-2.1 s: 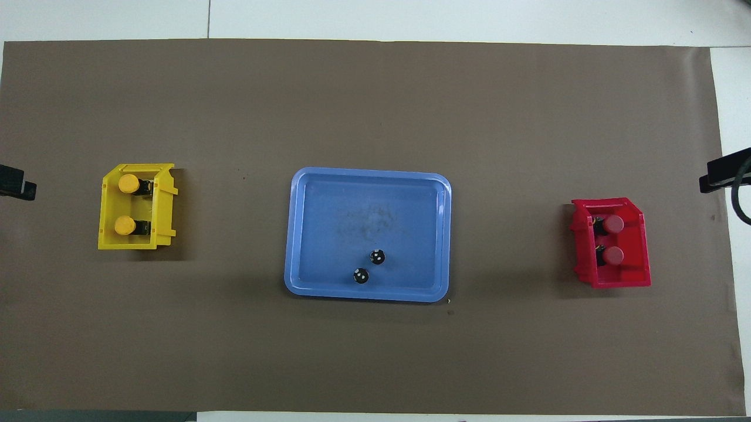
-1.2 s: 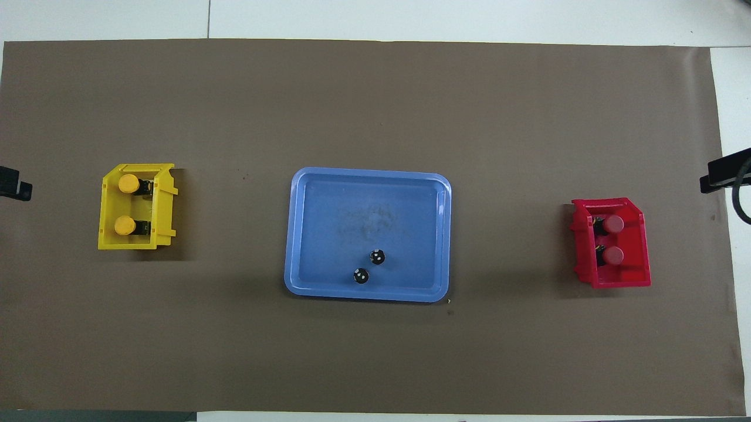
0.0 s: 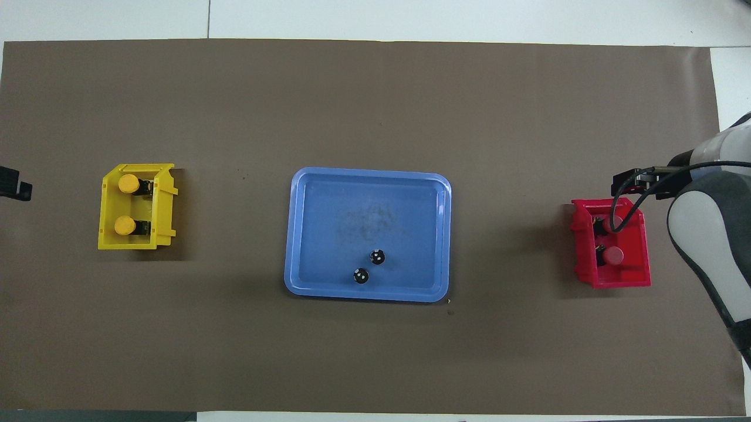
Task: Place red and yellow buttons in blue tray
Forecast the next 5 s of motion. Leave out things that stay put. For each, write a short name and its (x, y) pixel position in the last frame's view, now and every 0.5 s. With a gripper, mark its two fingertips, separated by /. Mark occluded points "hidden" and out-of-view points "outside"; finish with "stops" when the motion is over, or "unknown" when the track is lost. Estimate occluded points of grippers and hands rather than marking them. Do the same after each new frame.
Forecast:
red push button: (609, 224) (609, 224) (609, 224) (609, 224) (609, 224) (611, 224) (626, 213) (546, 175) hidden hidden hidden
robot's left gripper: (22, 192)/outside (22, 192)/outside (22, 192)/outside (22, 192)/outside (22, 192)/outside (22, 192)/outside (22, 192)/outside (22, 192)/outside (0, 197)/outside (44, 184)/outside (96, 178)/(55, 182)
robot's right gripper: (658, 192)/(615, 189) (644, 209)/(608, 206) (638, 214)/(602, 212) (633, 217)/(599, 218) (630, 219)/(596, 221) (622, 223)/(599, 224) (647, 211)/(626, 213) (590, 158)/(566, 158) (425, 179)/(405, 174) (399, 194)/(381, 190) (395, 201)/(377, 197)

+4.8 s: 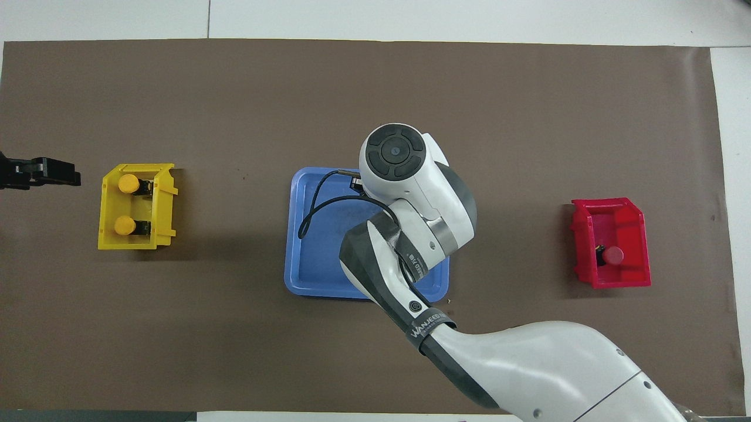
yellow push button: (135, 185) (135, 185) (135, 185) (134, 185) (126, 184) (111, 167) (213, 179) (329, 196) (341, 202) stops
robot's left gripper: (71, 178)/(22, 183) (117, 172)/(78, 176) (135, 173)/(102, 177) (141, 180)/(110, 184) (134, 181)/(115, 183) (107, 157)/(83, 159) (287, 175)/(267, 180) (336, 192)/(317, 196) (347, 197)/(329, 201) (352, 189)/(311, 201) (278, 149)/(231, 171)
robot's right gripper: (397, 198)/(379, 194) (390, 204)/(372, 199) (407, 193)/(372, 185) (561, 184)/(520, 180) (640, 233)/(600, 234) (640, 246)/(606, 247) (640, 252)/(609, 254) (638, 253)/(606, 255) stops

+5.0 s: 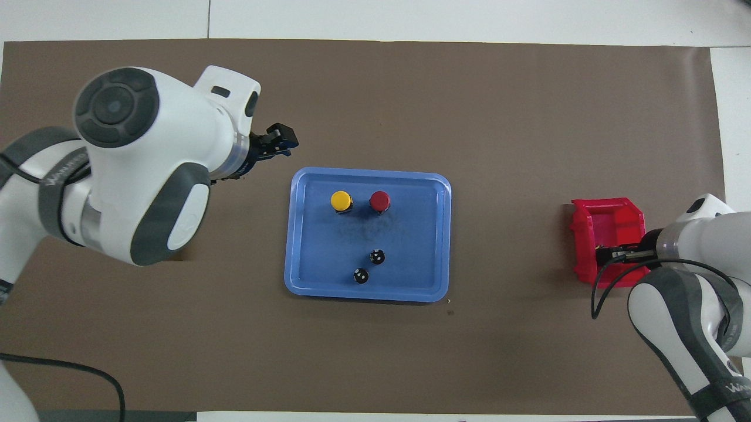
red push button: (610, 256) (610, 256) (610, 252) (606, 211) (456, 181) (422, 197) (421, 204) stops
yellow push button: hidden (131, 226) (131, 226) (131, 226) (131, 226) (131, 226) (131, 226) (132, 225) (121, 218) (143, 202) (270, 202)
robot's left gripper: (286, 149)/(240, 171) (104, 161)/(45, 168) (68, 167)/(8, 168) (74, 177)/(18, 177) (107, 208)/(68, 210) (128, 222)/(96, 223) (134, 223)/(103, 224) (137, 221)/(111, 223) (122, 217)/(102, 218) (153, 191)/(129, 192) (282, 191)/(262, 195)
robot's right gripper: (633, 251)/(603, 253) (625, 251)/(604, 252) (636, 248)/(616, 249) (619, 197)/(595, 198) (470, 178)/(448, 174) (436, 196)/(417, 192) (433, 208)/(414, 204) (467, 185)/(423, 173) (646, 159)/(587, 145) outside/(714, 187) outside/(696, 190)

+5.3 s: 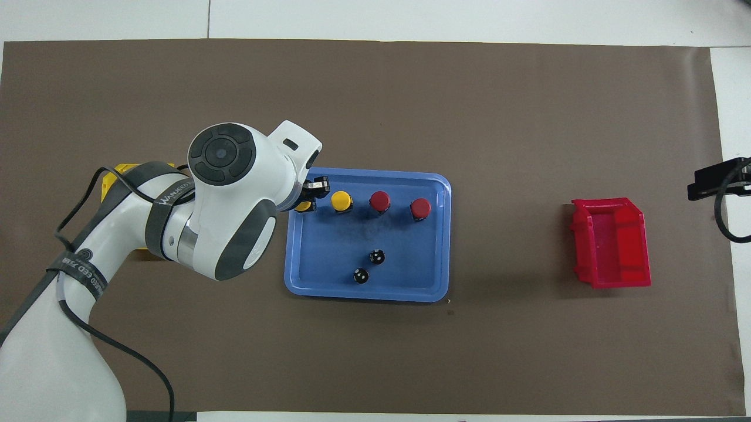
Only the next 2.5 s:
robot's left gripper: (309, 195)/(290, 199) (311, 195)/(293, 199) (319, 194)/(285, 201) (293, 193)/(247, 202) (190, 182)/(135, 186) (89, 191)/(28, 194)

